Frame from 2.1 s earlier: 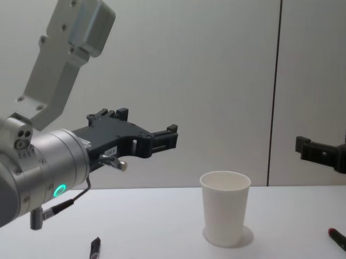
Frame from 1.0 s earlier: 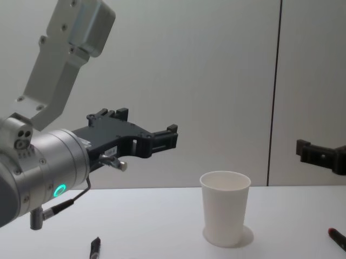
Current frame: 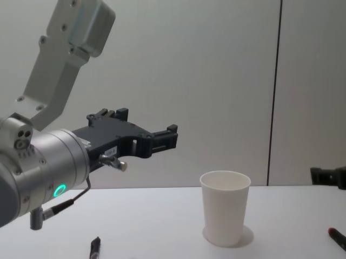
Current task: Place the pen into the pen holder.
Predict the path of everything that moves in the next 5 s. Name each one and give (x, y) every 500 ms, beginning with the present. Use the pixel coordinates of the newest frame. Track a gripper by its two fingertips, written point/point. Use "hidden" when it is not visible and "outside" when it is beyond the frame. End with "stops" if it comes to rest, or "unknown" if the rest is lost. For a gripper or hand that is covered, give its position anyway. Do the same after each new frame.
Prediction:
black marker with red ends: (341, 241) (341, 241) (341, 241) (341, 241) (341, 241) (341, 241) (341, 241) (341, 242) (341, 236) (340, 223) (334, 197)
right gripper: (313, 174)/(345, 170) (323, 192)/(345, 188) (327, 201)/(345, 198) (325, 212)/(345, 209) (321, 224)/(345, 220) (318, 232)/(345, 228) (323, 235)/(345, 230) (328, 234)/(341, 230) (329, 227)/(336, 224) (326, 212)/(334, 209) (315, 177)/(323, 174)

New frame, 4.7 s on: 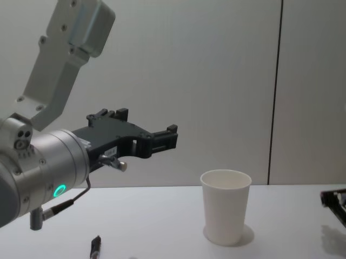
black marker with red ends: (338, 212) (332, 187) (308, 152) (274, 125) (255, 123) (241, 129) (232, 149) (223, 169) (216, 186) (216, 191) (218, 193)
right gripper: (323, 199)/(331, 196) (310, 162)/(317, 160) (288, 125)/(296, 122) (258, 97)/(269, 93) (241, 93)/(252, 90) (229, 97)/(241, 93) (223, 103)/(237, 100) (216, 109)/(233, 107) (210, 115)/(231, 113) (202, 119)/(237, 115) (204, 121)/(245, 117)

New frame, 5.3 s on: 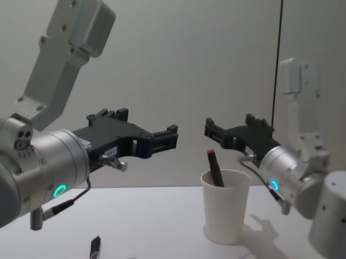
left gripper: (123, 112)/(174, 128) (123, 112)/(174, 128) (123, 112)/(174, 128) (123, 112)/(174, 128) (123, 112)/(174, 128) (123, 113)/(173, 130) (117, 132)/(167, 147) (105, 169)/(156, 181) (93, 206)/(145, 216) (82, 239)/(133, 246) (73, 254)/(124, 258)
right gripper: (209, 121)/(249, 118) (237, 124)/(279, 119) (274, 142)/(319, 135) (303, 161)/(332, 154) (332, 180)/(345, 173) (342, 184)/(345, 178) (344, 186)/(345, 180) stops

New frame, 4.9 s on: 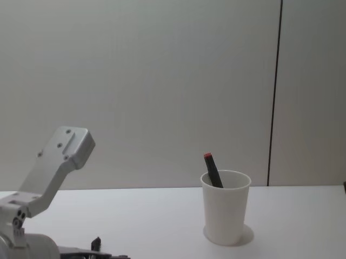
black and clear ballpoint pen: (95, 253) (95, 253) (95, 253) (95, 253) (95, 253) (106, 254) (107, 242) (109, 213) (127, 178) (162, 154) (203, 142)
left gripper: (74, 253)/(124, 258) (72, 258)/(122, 258) outside outside outside outside outside (97, 215)/(106, 219) (112, 187)/(121, 190) (144, 164)/(153, 167) (183, 153)/(192, 157)

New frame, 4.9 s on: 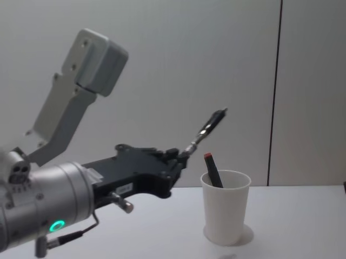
black and clear ballpoint pen: (196, 142) (233, 140) (258, 142) (271, 143) (279, 143) (280, 143) stops
left gripper: (176, 153)/(185, 158) (211, 151)/(221, 155) (235, 153)/(244, 159) (246, 154)/(256, 159) (254, 154)/(264, 160) (255, 154)/(265, 159) stops
right gripper: (345, 187)/(345, 181) (345, 187)/(345, 181) (345, 187)/(345, 181) (345, 187)/(345, 181) (344, 184)/(345, 180) (342, 177)/(345, 178) (339, 170)/(345, 176) (328, 158)/(341, 169) (315, 143)/(336, 161) (302, 133)/(328, 157) (291, 127)/(316, 159)

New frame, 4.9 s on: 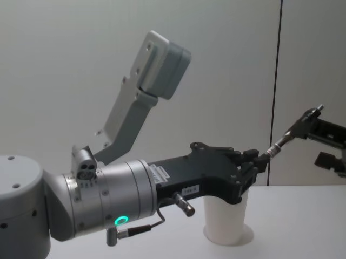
black and clear ballpoint pen: (282, 142) (282, 142) (282, 142) (282, 142) (282, 140) (283, 136) (284, 131) (278, 122) (267, 112) (252, 113) (241, 123)
left gripper: (257, 154)/(267, 159) (257, 154)/(267, 159) (257, 154)/(267, 159) (257, 154)/(267, 159) (256, 153)/(268, 161) (250, 148)/(277, 167) (244, 144)/(284, 173) stops
right gripper: (293, 128)/(318, 159) (285, 120)/(306, 156) (280, 115)/(295, 150) (284, 117)/(292, 136) (289, 118)/(292, 125) (290, 114)/(293, 121) (289, 107)/(293, 112) (280, 98)/(283, 103) (267, 90)/(269, 94) (251, 92)/(253, 96) (240, 101)/(243, 104)

